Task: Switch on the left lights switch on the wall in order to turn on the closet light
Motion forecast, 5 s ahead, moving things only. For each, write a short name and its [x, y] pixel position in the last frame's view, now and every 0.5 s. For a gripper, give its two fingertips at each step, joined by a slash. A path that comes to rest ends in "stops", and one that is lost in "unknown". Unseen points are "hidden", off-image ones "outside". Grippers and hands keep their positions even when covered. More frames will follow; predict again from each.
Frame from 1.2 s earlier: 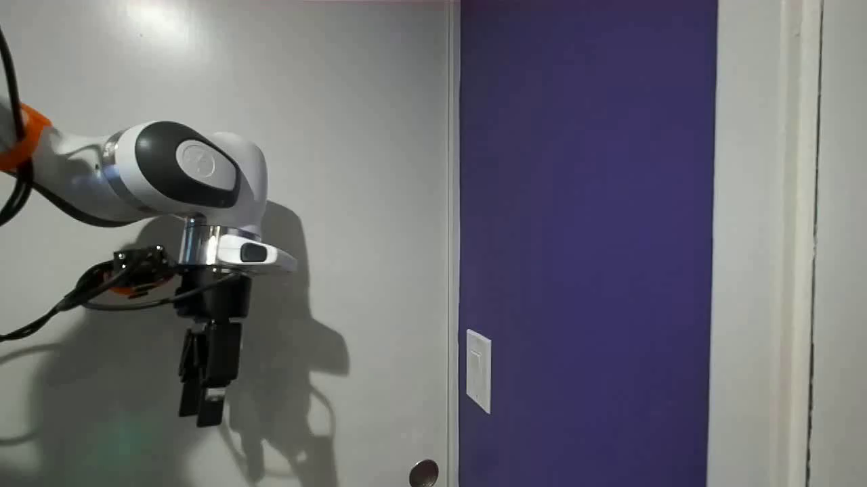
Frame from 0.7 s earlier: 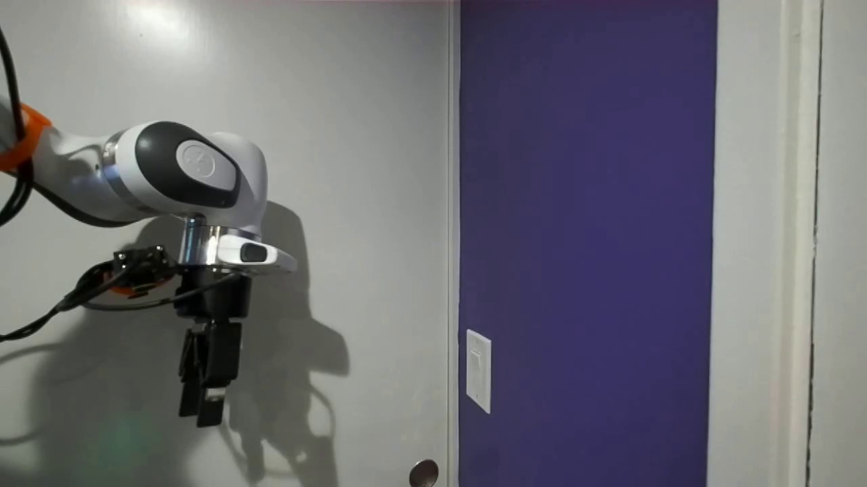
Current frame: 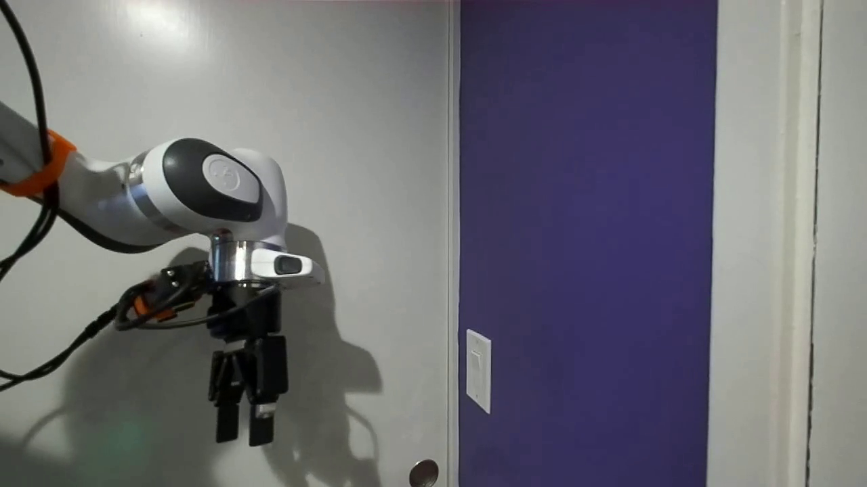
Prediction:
gripper: [263, 443]/[232, 441] [340, 457]/[312, 442] [358, 466]/[330, 446] [403, 425]/[376, 403] [448, 409]/[418, 385] [463, 394]/[431, 376] [466, 394]/[433, 377] [465, 396]/[432, 379] [474, 379]/[445, 368] [469, 374]/[457, 369] [468, 368]/[467, 368]

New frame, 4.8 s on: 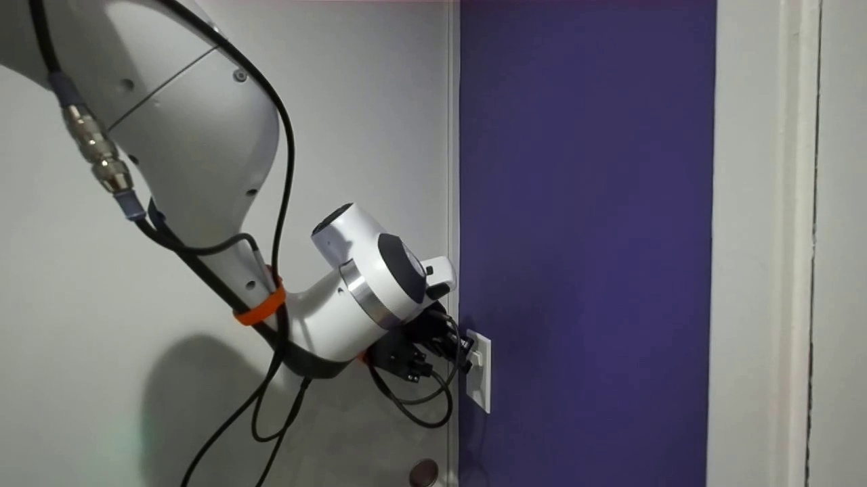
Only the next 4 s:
gripper: [467, 370]/[466, 369] [469, 366]/[469, 366] [471, 363]/[471, 363] [470, 358]/[470, 358] [472, 359]/[453, 353] [468, 372]/[435, 356] [466, 365]/[430, 353] [469, 355]/[429, 349] [468, 351]/[429, 346]

